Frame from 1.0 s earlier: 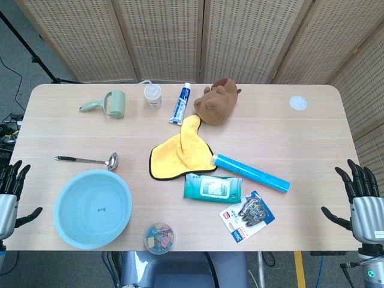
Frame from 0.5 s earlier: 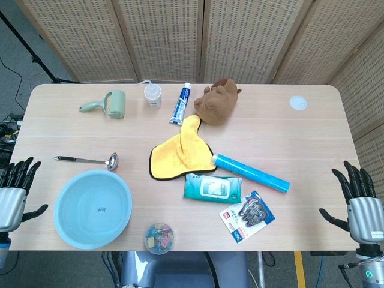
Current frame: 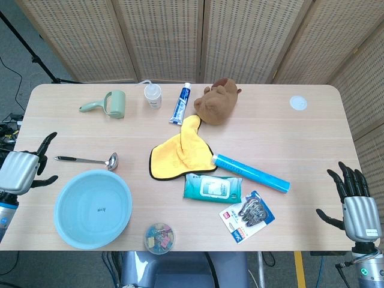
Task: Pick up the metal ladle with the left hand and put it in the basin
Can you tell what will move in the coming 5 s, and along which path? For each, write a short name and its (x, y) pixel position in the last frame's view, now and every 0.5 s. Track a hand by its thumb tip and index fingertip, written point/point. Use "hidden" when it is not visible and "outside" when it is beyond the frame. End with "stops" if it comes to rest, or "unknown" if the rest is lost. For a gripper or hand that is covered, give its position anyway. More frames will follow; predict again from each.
metal ladle: (89, 161) (89, 161) (89, 161) (89, 161) (89, 161) (89, 162) (89, 162) (89, 157) (87, 153) (87, 163) (90, 179)
left robot hand: (57, 176)/(56, 133) (70, 163)/(74, 132) (67, 161)/(70, 140) (70, 163)/(71, 148) (73, 165)/(75, 153) (74, 164)/(75, 156) (74, 162)/(74, 159) (72, 156)/(72, 153) (68, 148)/(69, 145) (67, 153)/(69, 149) (70, 164)/(72, 161)
right robot hand: (317, 210)/(328, 170) (320, 207)/(331, 168) (322, 206)/(334, 167) (323, 206)/(334, 167) (322, 206)/(334, 167) (322, 206)/(334, 167) (322, 207)/(333, 168) (321, 207)/(332, 168) (320, 207)/(332, 168) (320, 207)/(333, 168) (322, 207)/(336, 167)

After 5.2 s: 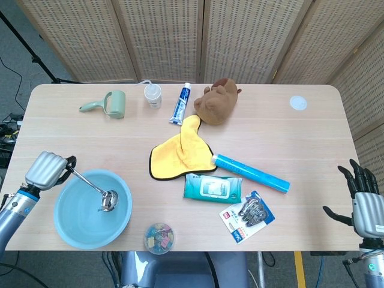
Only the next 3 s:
metal ladle: (91, 185) (98, 188) (100, 188) (102, 189) (96, 187) (89, 186) (83, 191)
left robot hand: (71, 169)/(74, 166) (87, 162)/(82, 170) (94, 162)/(87, 171) (96, 163)/(88, 172) (89, 160)/(81, 170) (79, 158)/(72, 168) (75, 162)/(67, 172)

